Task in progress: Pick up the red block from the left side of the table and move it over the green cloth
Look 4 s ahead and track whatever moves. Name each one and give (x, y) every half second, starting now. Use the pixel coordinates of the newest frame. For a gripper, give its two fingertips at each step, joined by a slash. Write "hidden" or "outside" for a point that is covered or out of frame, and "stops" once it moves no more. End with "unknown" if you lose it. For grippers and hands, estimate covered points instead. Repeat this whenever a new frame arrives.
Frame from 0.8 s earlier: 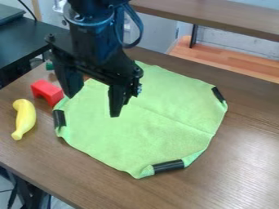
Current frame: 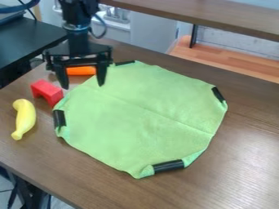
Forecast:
red arch block: (47, 92) (47, 92) (47, 92) (47, 92) (47, 92) (56, 94) (66, 92) (75, 96) (88, 110)
black robot gripper: (66, 89)/(101, 85) (53, 83)/(81, 73) (38, 80)/(66, 70) (34, 87)/(61, 78) (30, 99)/(55, 90) (41, 101)/(64, 92) (53, 99)/(75, 90) (60, 101)/(85, 94) (76, 115)/(99, 112)

